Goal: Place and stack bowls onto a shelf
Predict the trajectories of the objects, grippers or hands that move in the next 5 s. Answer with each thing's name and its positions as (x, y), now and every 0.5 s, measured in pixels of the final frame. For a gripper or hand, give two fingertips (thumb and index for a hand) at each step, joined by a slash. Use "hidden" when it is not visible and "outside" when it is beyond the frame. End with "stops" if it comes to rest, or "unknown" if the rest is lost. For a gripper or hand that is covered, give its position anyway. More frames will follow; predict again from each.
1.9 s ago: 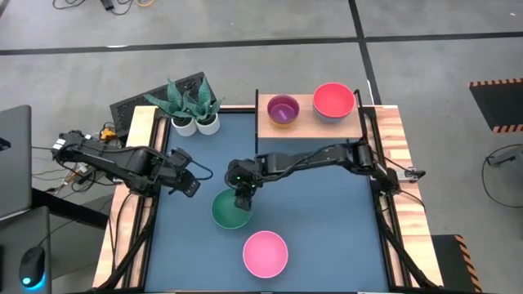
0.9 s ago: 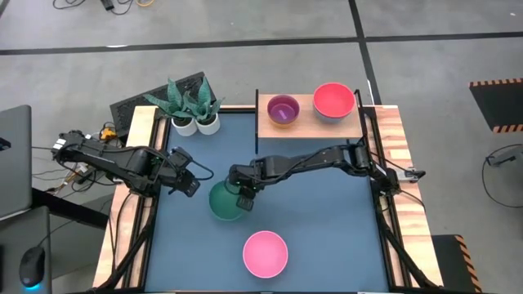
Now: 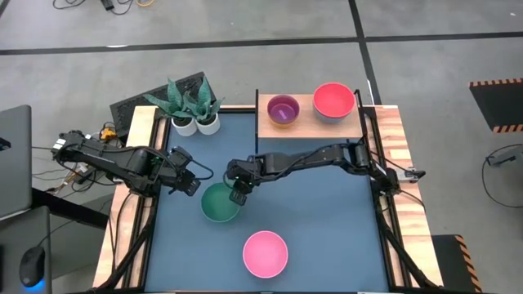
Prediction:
green bowl: (221, 203) (227, 202) (234, 201) (240, 201) (277, 159) (321, 108) (337, 90) (334, 94) stops
robot's right gripper: (234, 186)/(237, 181) (232, 188)/(237, 179) (237, 191)/(241, 186) (248, 183)/(248, 182) (281, 155)/(281, 154) (342, 92)/(342, 91) (352, 88)/(353, 88) (352, 94)/(352, 94) (351, 94)/(355, 93) (351, 74)/(359, 74) (335, 55)/(341, 52)

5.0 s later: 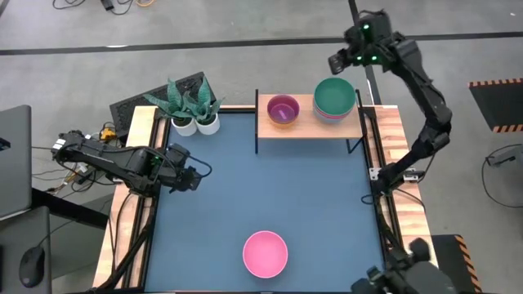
robot's left gripper: (187, 164)/(196, 170) (187, 162)/(197, 167) (187, 162)/(197, 167) (187, 161)/(197, 166) (194, 161)/(203, 166) (201, 151)/(211, 154) (208, 151)/(215, 156) (205, 136)/(211, 142) (192, 132)/(195, 137) (190, 139)/(194, 144) (190, 139)/(194, 144)
robot's right gripper: (335, 55)/(341, 52) (327, 78)/(332, 75) (336, 67)/(341, 65) (349, 97)/(354, 95) (343, 113)/(346, 110) (342, 111)/(346, 107) (323, 123)/(325, 119) (288, 132)/(289, 129) (274, 176)/(273, 172) (284, 201)/(285, 197) (283, 208)/(285, 205)

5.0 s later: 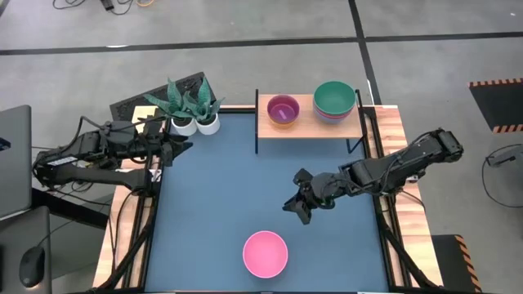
robot's right gripper: (283, 208)/(285, 205) (278, 207)/(281, 202) (275, 213)/(277, 208) (271, 215)/(274, 210) (262, 215)/(264, 210) (259, 211)/(260, 205) (264, 216)/(267, 207) (269, 223)/(272, 212) (265, 232)/(267, 221) (266, 240)/(269, 229) (270, 233)/(270, 233)

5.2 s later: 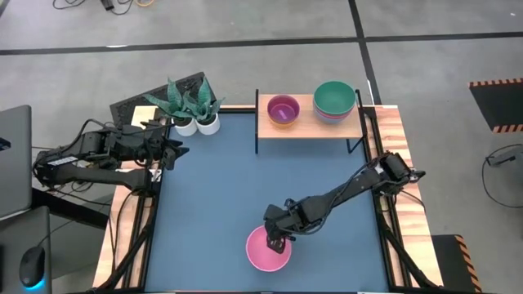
pink bowl: (269, 248) (281, 199) (309, 126) (336, 86) (335, 89) (334, 92) stops
robot's left gripper: (184, 144)/(190, 149) (183, 143)/(189, 148) (181, 139)/(188, 143) (180, 135)/(187, 139) (180, 137)/(187, 141) (180, 137)/(187, 141) (181, 140)/(188, 143) (181, 140)/(188, 143) (181, 137)/(187, 141) (187, 132)/(192, 136) (190, 127)/(193, 132)
robot's right gripper: (273, 230)/(273, 229) (285, 188)/(286, 188) (327, 100)/(328, 100) (351, 82)/(352, 82) (354, 84)/(355, 84) (354, 86)/(355, 86) (345, 87)/(348, 87) (350, 81)/(357, 80) (349, 63)/(354, 63) (326, 83)/(330, 78) (343, 128)/(345, 122)

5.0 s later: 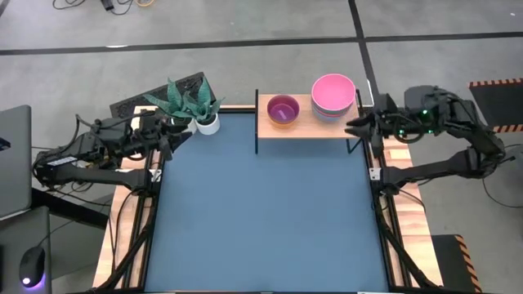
robot's left gripper: (190, 127)/(193, 132) (196, 129)/(200, 137) (182, 126)/(184, 137) (181, 144)/(180, 153) (190, 155)/(190, 163) (200, 164)/(200, 172) (205, 166)/(204, 174) stops
robot's right gripper: (343, 128)/(345, 122) (332, 136)/(333, 129) (364, 142)/(362, 135) (357, 153)/(356, 148) (342, 166)/(341, 160) (332, 173)/(331, 167) (329, 175)/(328, 169) (328, 176)/(327, 170) stops

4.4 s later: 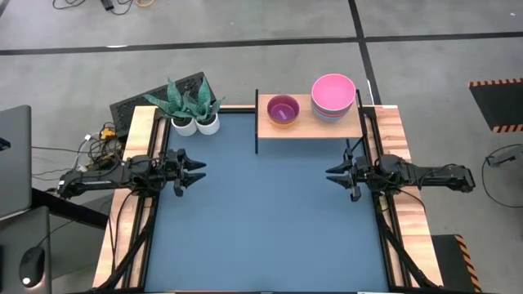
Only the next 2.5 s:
human hand: outside outside outside (4, 290)/(18, 283) (16, 269)/(33, 262) (25, 252)/(45, 245)

